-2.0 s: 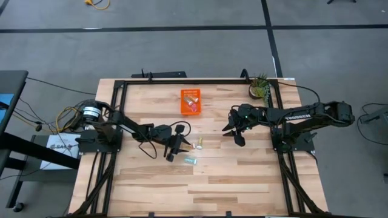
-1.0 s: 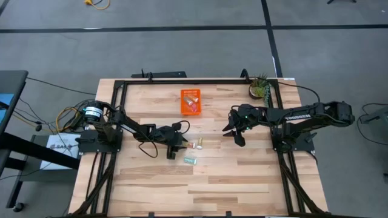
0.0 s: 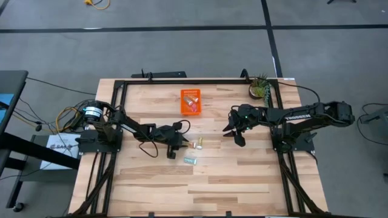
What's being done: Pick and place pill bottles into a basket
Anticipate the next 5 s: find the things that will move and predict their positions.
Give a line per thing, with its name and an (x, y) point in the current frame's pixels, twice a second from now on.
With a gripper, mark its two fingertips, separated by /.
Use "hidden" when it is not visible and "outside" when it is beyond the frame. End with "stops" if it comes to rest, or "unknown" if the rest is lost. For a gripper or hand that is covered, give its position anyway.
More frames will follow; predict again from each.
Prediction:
amber pill bottle with white cap: (191, 145) (192, 140) (189, 117) (189, 102) (193, 99) (192, 100) (191, 101) stops
robot's left gripper: (189, 142)/(188, 146) (190, 138)/(189, 141) (186, 119)/(187, 123) (186, 97)/(187, 101) (190, 98)/(191, 101) (190, 98)/(191, 103) (185, 107)/(185, 114) (178, 143)/(175, 150) (173, 156)/(171, 164) stops
robot's right gripper: (223, 136)/(223, 132) (223, 136)/(223, 132) (223, 136)/(223, 131) (223, 134)/(222, 130) (223, 134)/(222, 130) (223, 134)/(222, 130) (223, 135)/(222, 130) (220, 132)/(219, 129) (209, 137)/(209, 133) (207, 138)/(207, 133) (211, 138)/(209, 134)

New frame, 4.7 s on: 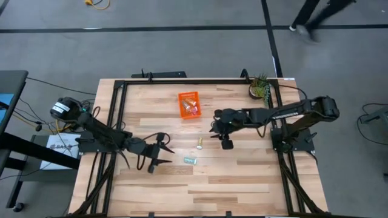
robot's right gripper: (211, 137)/(210, 132) (210, 139)/(208, 134) (207, 139)/(204, 135) (203, 143)/(200, 139) (204, 141)/(201, 138) (204, 139)/(200, 135) (202, 140)/(196, 134) (202, 141)/(196, 136) stops

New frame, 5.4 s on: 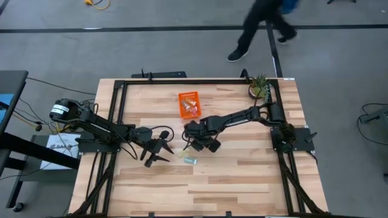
robot's left gripper: (174, 154)/(170, 161) (174, 154)/(170, 161) (174, 153)/(170, 160) (171, 150)/(168, 157) (169, 147)/(166, 154) stops
robot's right gripper: (202, 142)/(197, 138) (193, 143)/(188, 139) (189, 150)/(184, 146) (189, 153)/(184, 149) (188, 153)/(182, 149) (189, 156)/(184, 152) (188, 151)/(184, 148) (189, 147)/(186, 144) (190, 126)/(187, 123) (194, 107)/(192, 103) (193, 104)/(191, 100)

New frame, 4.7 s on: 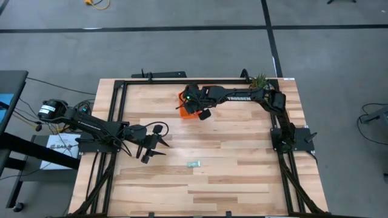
robot's left gripper: (169, 147)/(166, 154) (169, 147)/(166, 154) (169, 147)/(166, 154) (170, 147)/(167, 154) (175, 143)/(173, 150) (185, 146)/(182, 153) (193, 147)/(191, 155) (193, 154)/(193, 161) (194, 159)/(194, 166) (192, 161)/(192, 168) (193, 164)/(192, 167)
robot's right gripper: (194, 104)/(192, 100) (193, 104)/(191, 100) (193, 105)/(190, 99) (197, 108)/(196, 102) (202, 121)/(201, 117) (211, 120)/(210, 115) (230, 121)/(230, 115) (234, 125)/(234, 119) (234, 129)/(234, 123) stops

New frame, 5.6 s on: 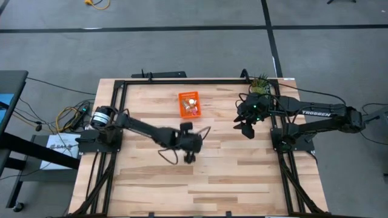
robot's left gripper: (196, 141)/(196, 144) (186, 114)/(187, 117) (185, 102)/(186, 105) (186, 104)/(187, 107) (187, 104)/(188, 110) (198, 107)/(199, 113) (173, 116)/(173, 124) (157, 120)/(157, 127) stops
robot's right gripper: (233, 128)/(234, 122) (234, 127)/(234, 121) (233, 127)/(234, 121) (233, 127)/(234, 121) (233, 127)/(233, 121) (225, 123)/(224, 116) (232, 126)/(230, 119) (242, 125)/(240, 117) (255, 126)/(254, 119) (260, 131)/(257, 124) (248, 138)/(245, 131)

